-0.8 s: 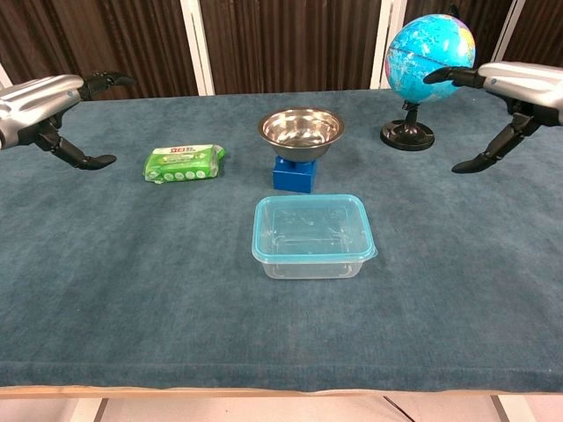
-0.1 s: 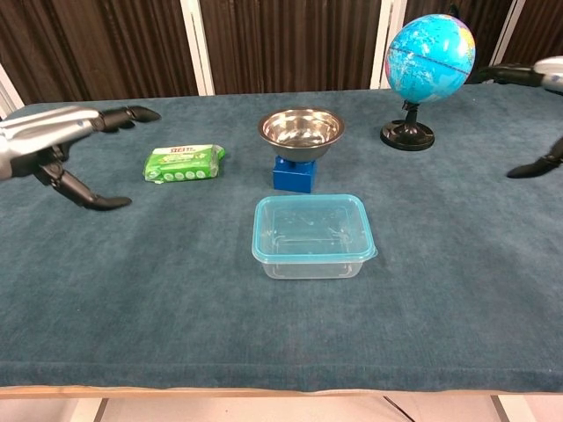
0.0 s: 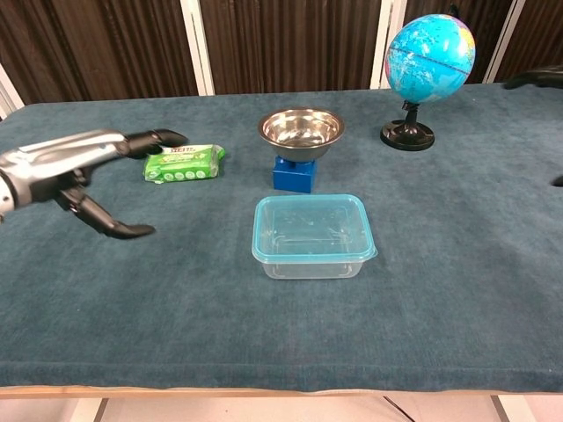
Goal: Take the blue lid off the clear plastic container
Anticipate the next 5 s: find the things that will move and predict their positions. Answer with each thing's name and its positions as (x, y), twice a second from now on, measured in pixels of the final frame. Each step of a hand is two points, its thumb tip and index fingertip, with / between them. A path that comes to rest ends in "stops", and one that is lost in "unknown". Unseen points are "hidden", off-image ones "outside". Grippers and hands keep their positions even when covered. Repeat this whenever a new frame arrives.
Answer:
blue plastic lid: (312, 229) (312, 229) (313, 228) (313, 228) (315, 231) (311, 235) (302, 236) (297, 236) (295, 236) (292, 236) (289, 236)
clear plastic container: (312, 239) (312, 239) (313, 238) (313, 237) (314, 241) (311, 245) (302, 246) (297, 247) (295, 246) (292, 246) (289, 246)
left robot hand: (155, 230)/(187, 141) (237, 266)/(267, 170) (271, 268)/(293, 175) (292, 269)/(308, 179) (301, 274)/(315, 200) (299, 279)/(313, 215) (289, 279)/(305, 216) (285, 279)/(300, 217) (281, 280)/(298, 217) (279, 279)/(295, 216) (276, 278)/(292, 216)
right robot hand: (552, 184)/(504, 86) outside outside outside (561, 209)/(559, 117) (489, 225)/(470, 156) (403, 254)/(381, 207) (368, 262)/(356, 230) (355, 267)/(346, 240) (346, 269)/(338, 242) (337, 270)/(330, 242)

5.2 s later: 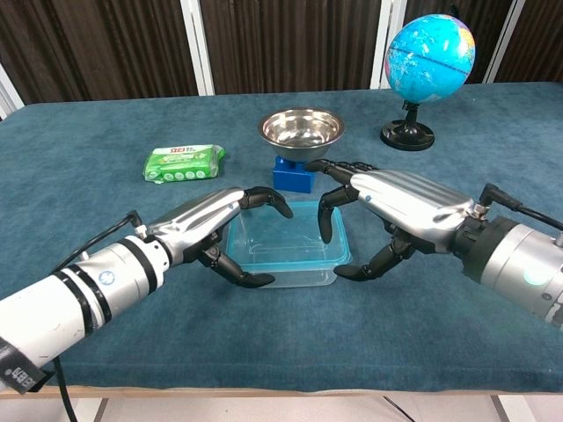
blue plastic lid: (288, 236) (284, 236) (283, 235) (282, 237) (280, 241) (268, 243) (259, 242) (255, 244) (256, 239) (268, 216) (343, 172)
clear plastic container: (288, 246) (285, 246) (284, 246) (284, 249) (282, 253) (271, 255) (261, 255) (258, 259) (257, 257) (257, 249) (240, 258)
left robot hand: (274, 279)/(291, 217) (271, 280)/(287, 217) (269, 280)/(285, 218) (267, 285)/(284, 221) (263, 290)/(283, 226) (252, 293)/(272, 227) (241, 291)/(262, 227) (238, 295)/(262, 229) (233, 288)/(257, 220) (215, 249)/(233, 160) (149, 216)/(162, 132)
right robot hand: (334, 270)/(326, 243) (331, 267)/(323, 237) (332, 258)/(325, 228) (333, 258)/(327, 228) (331, 253)/(327, 224) (317, 251)/(314, 222) (308, 251)/(309, 223) (306, 252)/(305, 229) (303, 257)/(306, 242) (296, 241)/(320, 233) (368, 195)/(397, 190)

